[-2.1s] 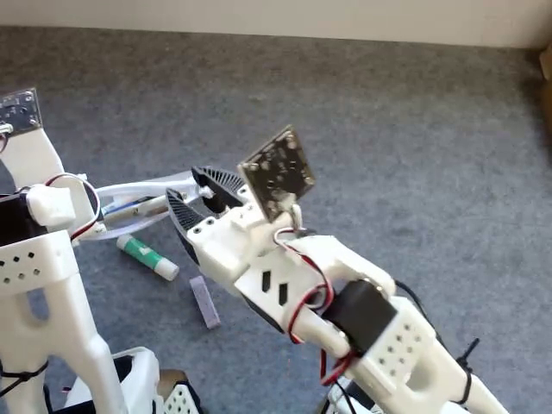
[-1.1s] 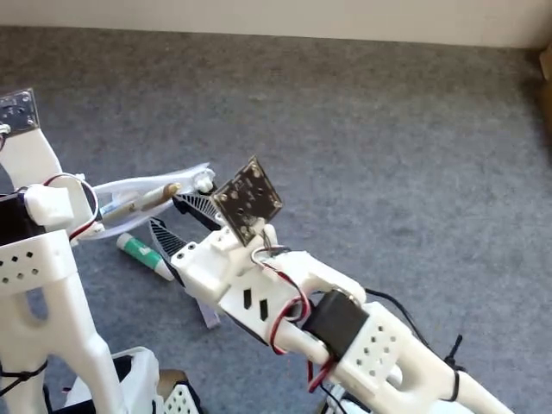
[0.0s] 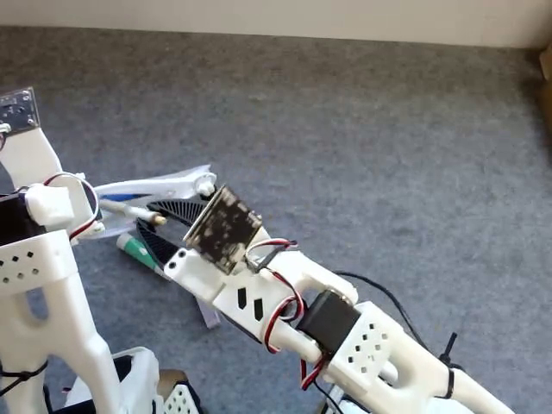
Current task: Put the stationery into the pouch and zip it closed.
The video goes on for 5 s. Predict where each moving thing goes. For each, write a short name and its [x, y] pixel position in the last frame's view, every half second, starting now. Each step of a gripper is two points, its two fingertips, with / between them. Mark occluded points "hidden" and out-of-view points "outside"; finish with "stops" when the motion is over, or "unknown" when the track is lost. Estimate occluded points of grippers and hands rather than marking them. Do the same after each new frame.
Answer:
white mesh zipper pouch: [143, 203] [144, 204] [143, 202] [143, 201] [131, 200] [110, 197] [90, 195] [90, 195] [93, 195] [111, 192] [129, 188]
white pen with gold tip: [129, 210] [153, 212] [149, 208] [137, 207] [118, 207] [99, 208] [79, 208] [80, 209] [85, 209] [103, 205] [121, 201]
left gripper: [84, 228]/[91, 219] [85, 227]/[92, 218] [85, 226]/[92, 218] [85, 226]/[92, 217] [74, 225]/[81, 217] [55, 224]/[61, 215] [36, 223]/[41, 214] [37, 223]/[42, 215] [40, 223]/[46, 215] [56, 218]/[62, 209] [72, 212]/[78, 204]
right gripper: [137, 219]/[147, 205] [173, 228]/[180, 212] [154, 243]/[170, 210] [136, 266]/[153, 225] [142, 282]/[158, 243] [164, 290]/[181, 255] [186, 298]/[204, 267] [192, 302]/[212, 279] [196, 304]/[217, 288] [194, 295]/[213, 280] [192, 286]/[208, 273]

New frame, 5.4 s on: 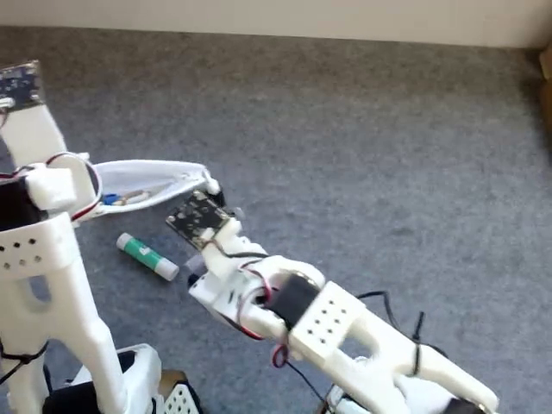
lavender rectangular eraser: [202, 273] [195, 242] [187, 212] [172, 194] [151, 183] [147, 166] [150, 162] [153, 162] [136, 172] [130, 174] [122, 174]
right gripper: [191, 279]/[204, 267] [181, 246]/[199, 231] [172, 212]/[194, 196] [156, 193]/[179, 176] [134, 182]/[158, 165] [132, 164]/[155, 149] [135, 161]/[155, 145] [136, 160]/[160, 134] [121, 175]/[146, 141] [119, 180]/[137, 158] [123, 196]/[129, 191]

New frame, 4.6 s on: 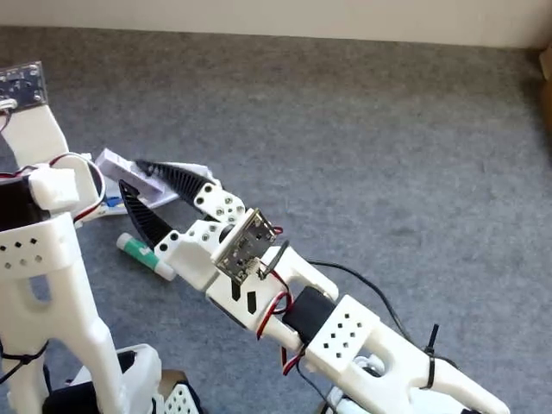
white mesh zipper pouch: [145, 188] [141, 188] [132, 189] [92, 195] [70, 200] [57, 204] [54, 205] [54, 205] [63, 202] [77, 198] [103, 191]
green and white glue stick: [147, 256] [147, 256] [147, 256] [147, 256] [147, 256] hidden [147, 259] [152, 253] [158, 227] [167, 197] [188, 171]
left gripper: [89, 210]/[96, 201] [83, 210]/[90, 202] [75, 212]/[82, 204] [38, 222]/[44, 214] [19, 229]/[24, 220] [7, 234]/[12, 226] [5, 235]/[10, 227] [5, 235]/[10, 227] [14, 232]/[19, 223] [27, 227]/[33, 219] [52, 221]/[58, 212]
right gripper: [120, 180]/[135, 161] [127, 192]/[132, 188] [143, 186]/[147, 182] [155, 234]/[159, 230] [158, 267]/[170, 247] [152, 283]/[168, 253] [155, 279]/[171, 256] [162, 272]/[175, 257] [169, 251]/[183, 237] [178, 226]/[195, 212] [197, 202]/[218, 188]

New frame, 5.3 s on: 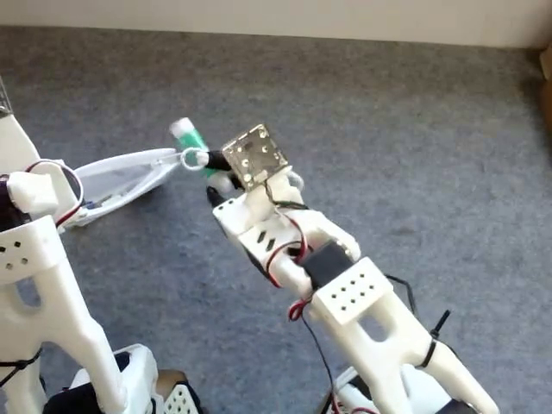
green and white glue stick: [201, 155] [254, 221] [284, 244] [301, 258] hidden hidden hidden hidden [291, 255] [253, 213] [215, 170]
right gripper: [208, 188]/[231, 173] [263, 247]/[279, 233] [287, 264]/[304, 252] [297, 274]/[318, 262] [292, 270]/[316, 257] [286, 264]/[310, 250] [285, 261]/[306, 248] [286, 260]/[304, 248] [270, 243]/[287, 231] [229, 204]/[251, 188] [188, 164]/[215, 145]

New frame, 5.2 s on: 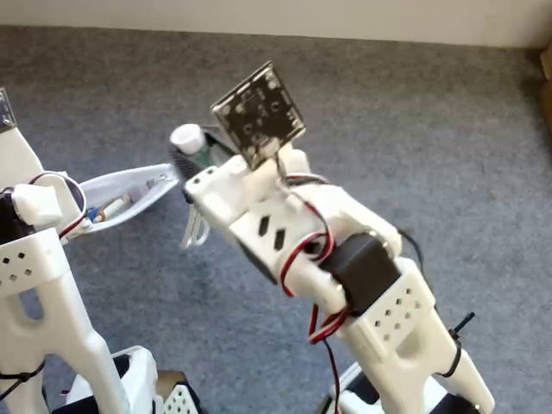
green and white glue stick: [199, 153] [160, 157] [125, 180] [115, 193] [119, 190] [124, 186] [124, 200] stops
right gripper: [172, 148]/[200, 128] [129, 149]/[156, 129] [92, 171]/[118, 150] [81, 185]/[105, 163] [85, 184]/[107, 162] [92, 184]/[110, 160] [102, 185]/[125, 148] [149, 181]/[174, 147] [176, 206]/[204, 172] [180, 222]/[207, 192] [185, 222]/[210, 195]

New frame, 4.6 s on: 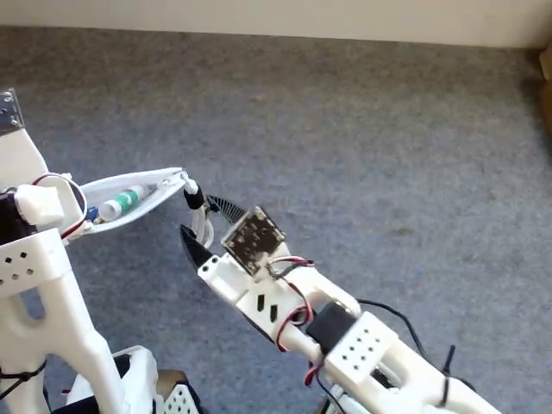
white mesh zipper pouch: [126, 200] [126, 199] [126, 199] [126, 200] [126, 201] [128, 202] [138, 209] [179, 208] [231, 210] [269, 215] [300, 220]
green and white glue stick: [122, 203] [121, 202] [122, 203] [122, 204] [122, 204] [123, 205] [123, 214] [174, 210] [227, 202] hidden hidden
left gripper: [74, 229]/[81, 220] [74, 228]/[81, 219] [74, 228]/[81, 219] [74, 229]/[81, 220] [74, 229]/[81, 221] [75, 229]/[82, 221] [83, 227]/[90, 218] [129, 214]/[136, 206] [186, 207]/[194, 202] [234, 218]/[243, 217] [273, 226]/[281, 229]
right gripper: [181, 225]/[207, 196] [185, 221]/[211, 195] [179, 207]/[204, 180] [175, 203]/[199, 176] [171, 198]/[194, 173] [181, 193]/[192, 181] [201, 233]/[210, 222] [226, 276]/[234, 265] [243, 302]/[251, 291] [245, 307]/[253, 296] [248, 311]/[255, 300]

